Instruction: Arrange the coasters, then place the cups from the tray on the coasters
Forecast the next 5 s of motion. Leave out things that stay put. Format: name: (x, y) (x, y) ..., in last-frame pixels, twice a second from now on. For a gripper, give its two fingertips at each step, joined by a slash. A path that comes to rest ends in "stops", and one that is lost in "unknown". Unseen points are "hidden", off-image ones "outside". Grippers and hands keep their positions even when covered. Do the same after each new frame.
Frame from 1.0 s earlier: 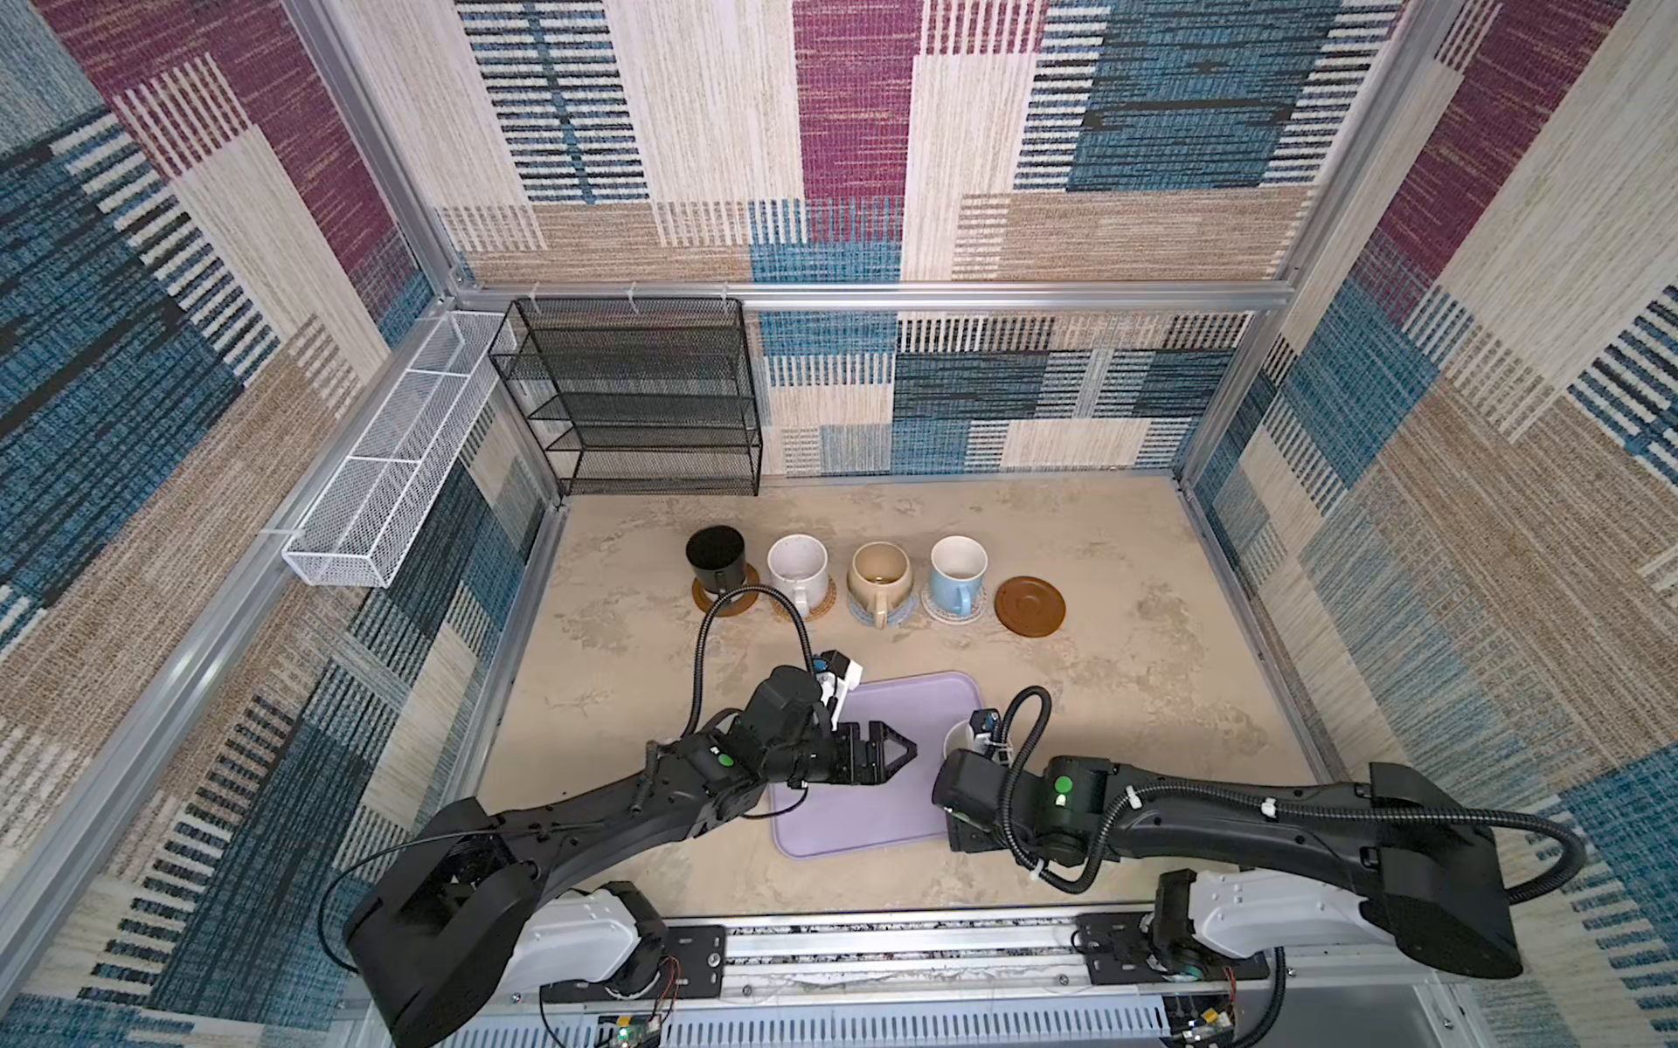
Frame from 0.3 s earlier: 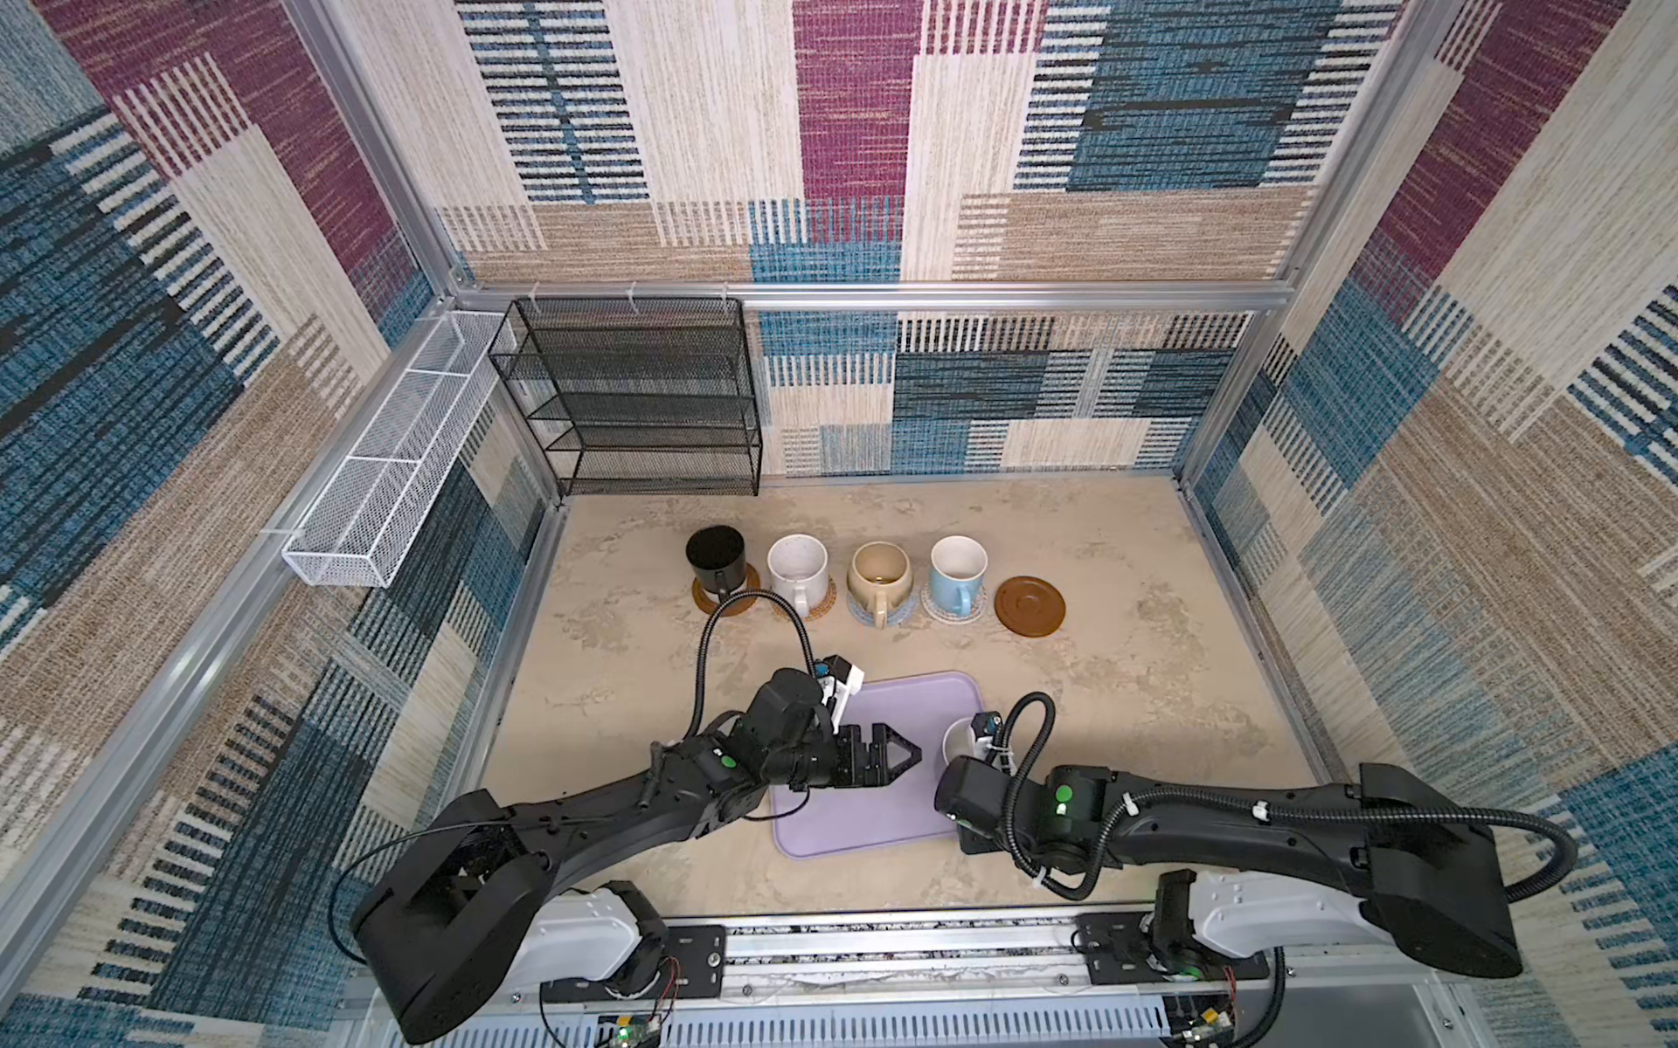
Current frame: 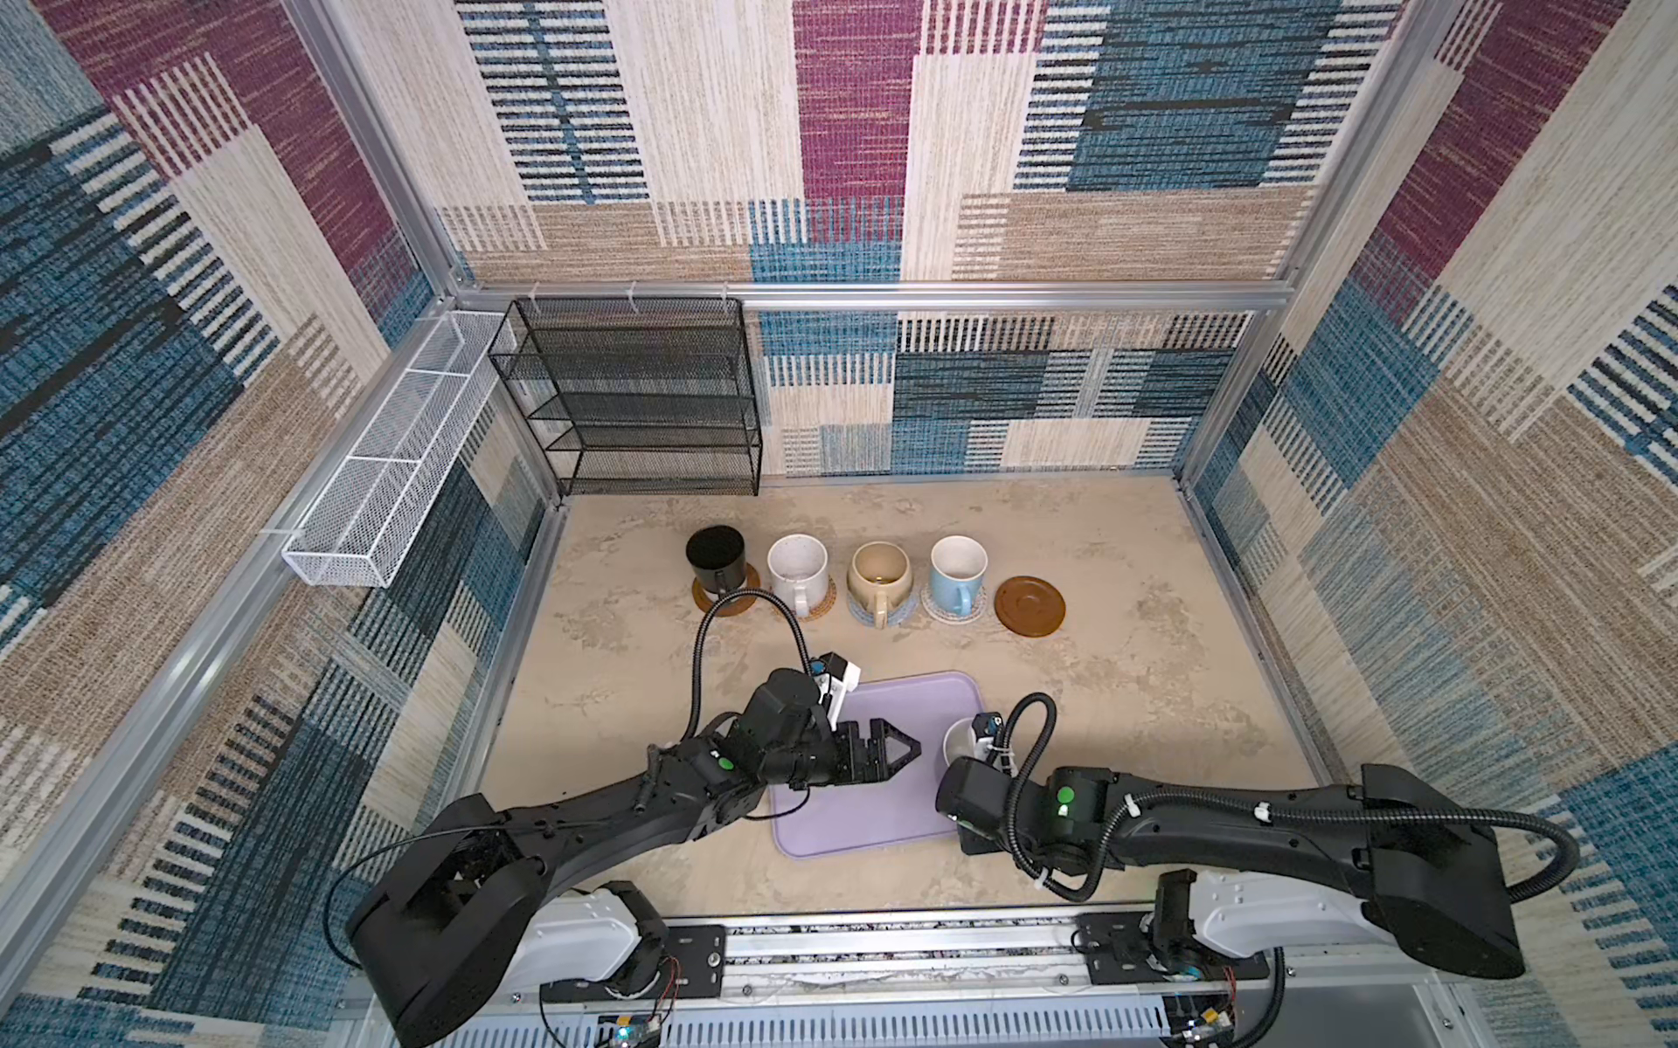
purple mug with white interior: (970, 755) (957, 741) (954, 728) (952, 730) (950, 728) (949, 721) (971, 691) (1000, 652) (1041, 606) (1053, 588) (1049, 583)
robot's left gripper: (871, 755)/(919, 750) (862, 743)/(910, 737) (855, 730)/(903, 723) (855, 735)/(904, 725) (855, 735)/(904, 724) (854, 736)/(903, 725) (864, 728)/(910, 718) (884, 696)/(929, 685) (920, 654)/(966, 642) (945, 624)/(994, 608) (949, 617)/(998, 599)
robot's right gripper: (970, 812)/(982, 811) (960, 797)/(972, 795) (964, 777)/(976, 775) (952, 790)/(980, 784) (947, 775)/(982, 769) (959, 767)/(970, 765) (965, 752)/(976, 751) (1000, 696)/(1012, 696) (1040, 649)/(1051, 650) (1051, 615)/(1062, 617) (1046, 608)/(1057, 610)

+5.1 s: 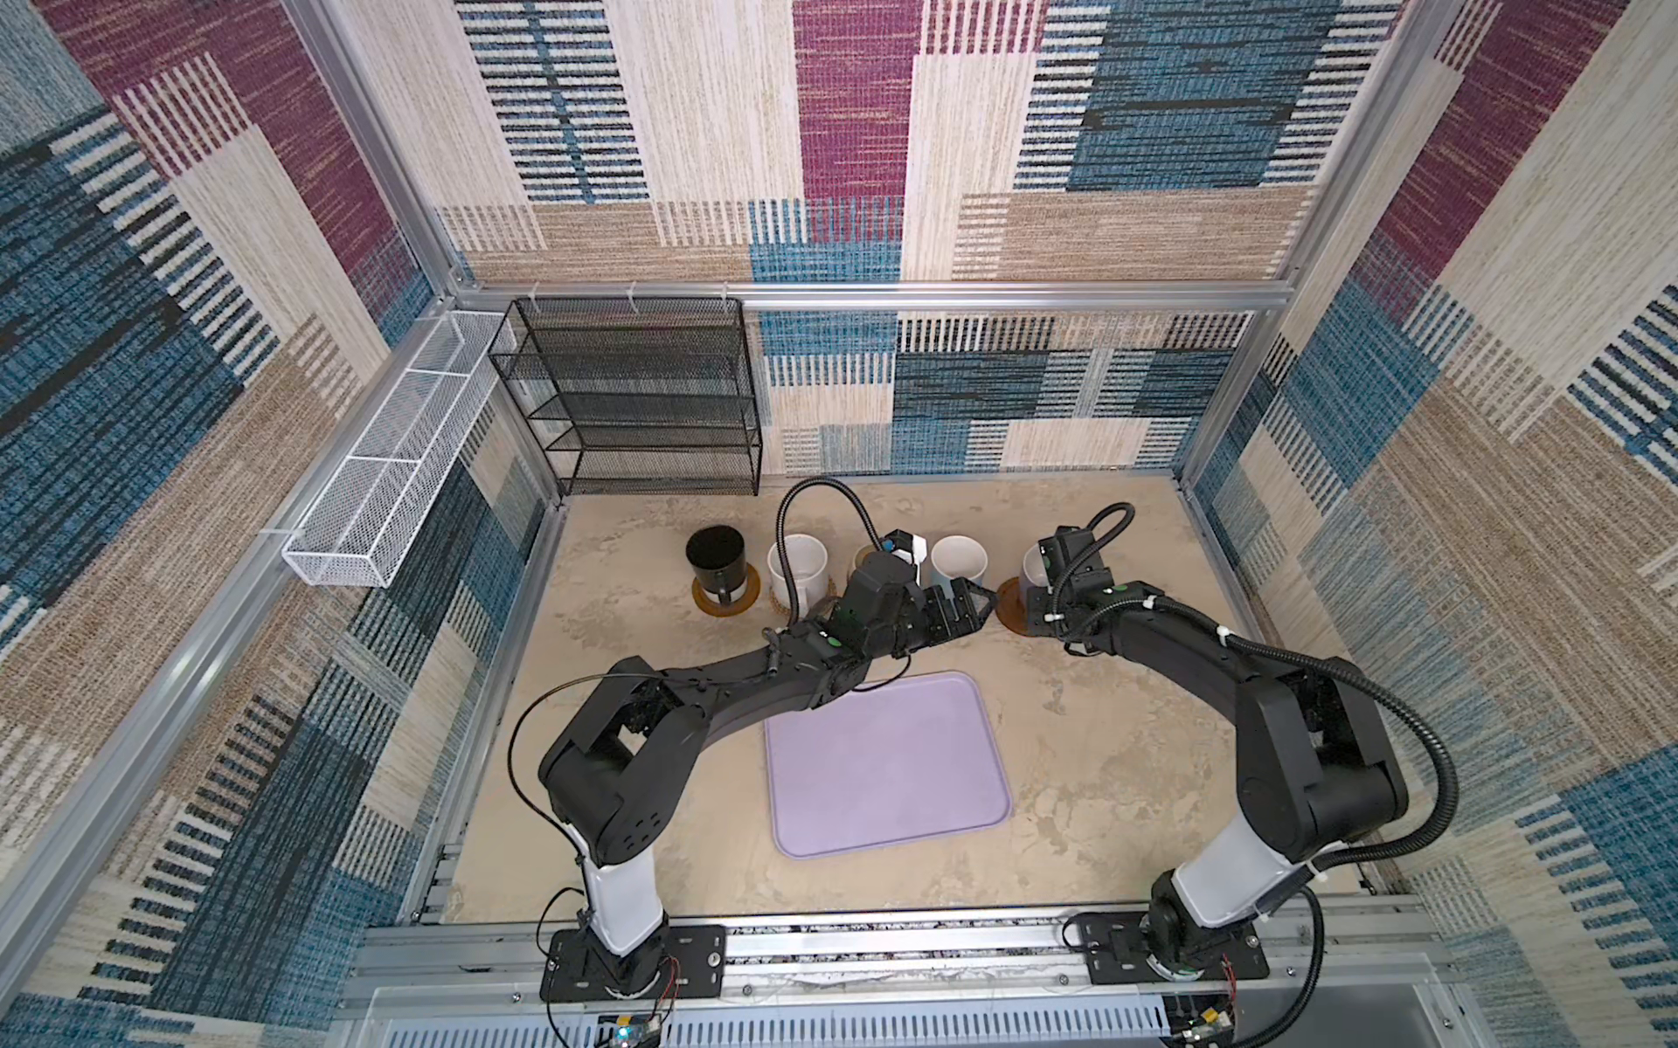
robot's left gripper: (948, 617)/(997, 599) (944, 623)/(993, 605) (939, 624)/(988, 606) (936, 627)/(987, 609) (935, 629)/(985, 611) (934, 630)/(984, 612) (933, 630)/(983, 612) (908, 625)/(962, 609) (702, 625)/(771, 607) (627, 656)/(687, 645) (589, 650)/(654, 635)
robot's right gripper: (1045, 611)/(1056, 612) (1039, 618)/(1050, 618) (1036, 614)/(1046, 614) (1034, 613)/(1045, 613) (1034, 612)/(1045, 612) (1034, 612)/(1045, 613) (1029, 614)/(1052, 616) (1021, 600)/(1087, 608) (1064, 577)/(1136, 591) (1114, 609)/(1183, 623) (1100, 612)/(1163, 620)

